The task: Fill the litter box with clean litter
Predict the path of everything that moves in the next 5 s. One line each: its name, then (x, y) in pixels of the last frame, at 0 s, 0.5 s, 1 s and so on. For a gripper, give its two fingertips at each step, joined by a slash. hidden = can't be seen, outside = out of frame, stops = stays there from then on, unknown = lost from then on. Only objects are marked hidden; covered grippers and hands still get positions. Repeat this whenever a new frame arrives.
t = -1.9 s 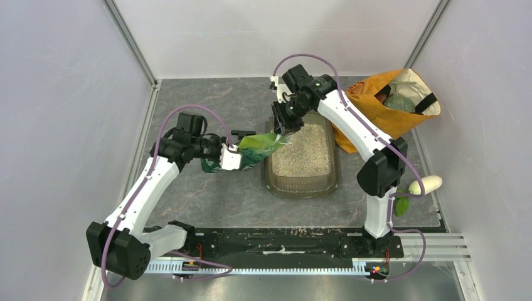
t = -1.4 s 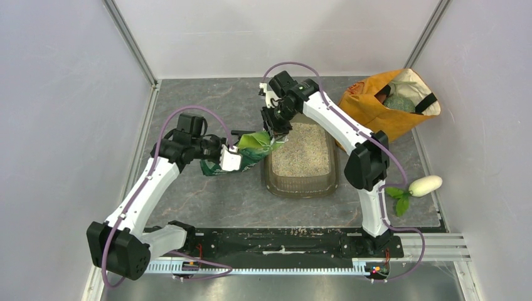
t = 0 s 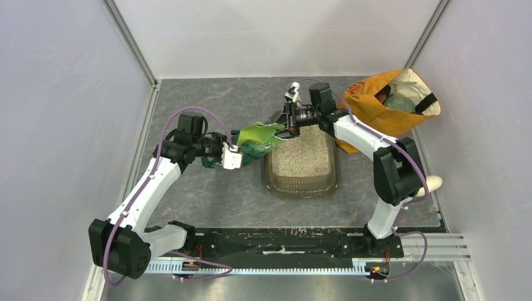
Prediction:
green litter bag: (244, 146) (247, 146) (248, 146) (248, 146) (248, 146) (248, 146) (247, 146) (247, 148) (245, 149) (236, 158) (235, 160)
clear plastic scoop: hidden (291, 131) (300, 133) (313, 137) (322, 142) (322, 131) (316, 127) (305, 128) (294, 130) (273, 140) (269, 144)
robot's left gripper: (240, 143)/(240, 143) (242, 142)/(242, 142) (241, 143)/(241, 143) (240, 143)/(240, 143) (240, 143)/(240, 143) (240, 142)/(240, 142) (240, 142)/(240, 142) (240, 144)/(240, 144) (238, 146)/(238, 146) (229, 156)/(229, 156) (229, 158)/(229, 158)
robot's right gripper: (267, 134)/(268, 136) (289, 129)/(290, 132) (310, 131)/(311, 133) (332, 134)/(333, 136) (340, 139)/(342, 141) (334, 123)/(338, 122) (332, 124)/(335, 122) (319, 126)/(321, 123) (299, 131)/(301, 128) (269, 140)/(272, 138) (266, 145)/(270, 144)

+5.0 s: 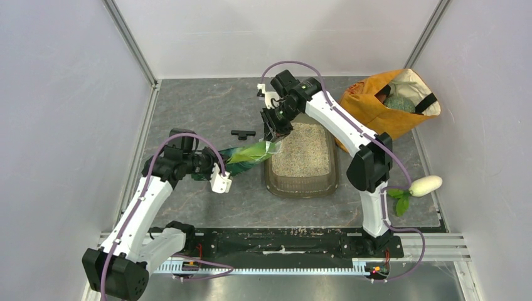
green litter bag: (235, 160) (235, 160) (232, 161) (228, 160) (232, 151) (239, 147) (247, 142) stops
clear plastic scoop: (269, 145) (266, 147) (263, 149) hidden hidden hidden (288, 129) (300, 134) (311, 141) (320, 139) (326, 131)
robot's left gripper: (229, 158)/(229, 158) (230, 158)/(230, 158) (231, 158)/(231, 158) (230, 157)/(230, 157) (231, 149)/(231, 149) (237, 143)/(237, 143) (239, 140)/(239, 140) stops
robot's right gripper: (266, 145)/(269, 145) (257, 151)/(261, 150) (251, 154)/(255, 154) (243, 151)/(246, 151) (248, 139)/(250, 141) (271, 132)/(272, 134) (290, 128)/(291, 131) (307, 132)/(308, 134) (326, 137)/(327, 140) (338, 150)/(340, 152) (336, 134)/(340, 135)

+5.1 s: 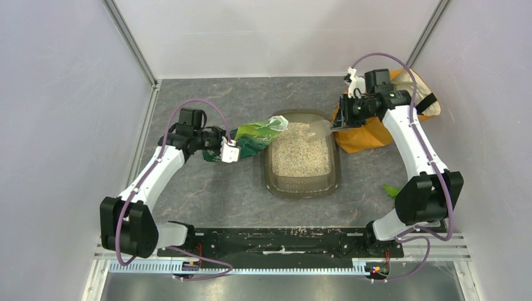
green litter bag: (246, 140) (245, 141) (238, 141) (222, 135) (209, 131) (206, 135) (208, 143) (210, 148) (213, 151) (213, 153) (212, 156)
clear plastic scoop: (327, 128) (314, 130) (300, 138) (280, 143) (259, 154) (250, 164) (248, 170) stops
robot's left gripper: (238, 138)/(238, 138) (237, 140)/(237, 140) (231, 143)/(231, 143) (215, 137)/(215, 137) (201, 133)/(201, 133) (198, 134)/(198, 134) (195, 142)/(195, 142) (204, 154)/(204, 154) (206, 160)/(206, 160) (205, 160)/(205, 160) (200, 152)/(207, 169)
robot's right gripper: (332, 127)/(336, 127) (321, 130)/(324, 129) (311, 138)/(314, 137) (290, 143)/(294, 142) (263, 155)/(267, 154) (251, 168)/(255, 165) (239, 176)/(253, 164) (249, 136)/(255, 117) (241, 143)/(241, 124) (240, 136)/(240, 136) (241, 140)/(241, 140)

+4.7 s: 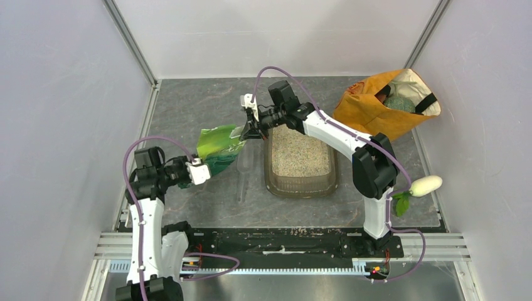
green litter bag: (213, 155) (212, 158) (211, 156) (210, 156) (209, 156) (208, 158) stops
robot's left gripper: (202, 157)/(205, 165) (199, 149)/(208, 167) (204, 140)/(216, 157) (208, 137)/(218, 153) (208, 131)/(218, 144) (213, 144)/(213, 144) (209, 149)/(209, 149) (204, 149)/(204, 149) (192, 141)/(192, 141) (178, 117)/(197, 130) (191, 144)/(201, 165)
robot's right gripper: (240, 139)/(240, 139) (242, 142)/(242, 142) (242, 143)/(242, 143) (243, 144)/(243, 144) (242, 143)/(242, 143) (249, 146)/(248, 132) (244, 136)/(244, 119) (235, 155)/(230, 138) (234, 142)/(234, 142) stops

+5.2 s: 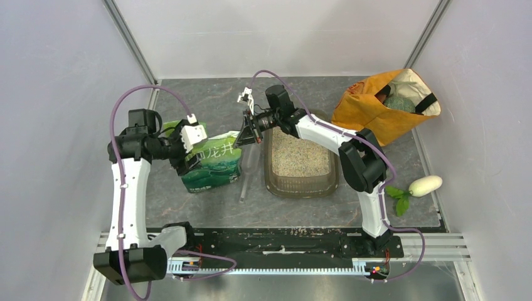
robot's left gripper: (194, 143)/(202, 164) (198, 159)/(198, 162) (198, 161)/(198, 161) (198, 161)/(198, 161) (198, 160)/(198, 160) (198, 161)/(198, 161) (200, 153)/(203, 165) (206, 158)/(206, 158) (198, 163)/(198, 163) (196, 153)/(196, 153) (198, 156)/(201, 165)
robot's right gripper: (234, 147)/(234, 147) (234, 150)/(234, 148) (233, 138)/(233, 138) (244, 143)/(246, 141) (244, 144)/(241, 130) (230, 160)/(225, 146) (230, 154)/(230, 154) (230, 154)/(230, 153) (227, 150)/(227, 150) (226, 143)/(226, 143) (232, 155)/(231, 149)

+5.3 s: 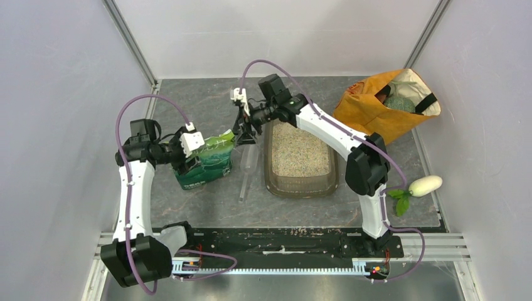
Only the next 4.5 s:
black bag clip: (243, 134) (243, 134) (243, 134) (243, 134) (242, 132) (241, 120) (258, 90) (264, 121) (269, 138) (265, 130)
robot's left gripper: (193, 146)/(201, 163) (189, 130)/(200, 148) (183, 115)/(198, 132) (182, 114)/(198, 132) (182, 114)/(198, 132) (181, 112)/(198, 129) (190, 97)/(204, 119) (237, 110)/(239, 136) (255, 124)/(255, 141) (261, 137)/(261, 137)
robot's right gripper: (235, 144)/(234, 130) (240, 123)/(243, 110) (247, 139)/(249, 129) (243, 141)/(244, 133) (240, 130)/(240, 130) (242, 117)/(242, 117) (260, 87)/(260, 87) (268, 117)/(268, 117) (268, 134)/(268, 134) (268, 134)/(268, 129)

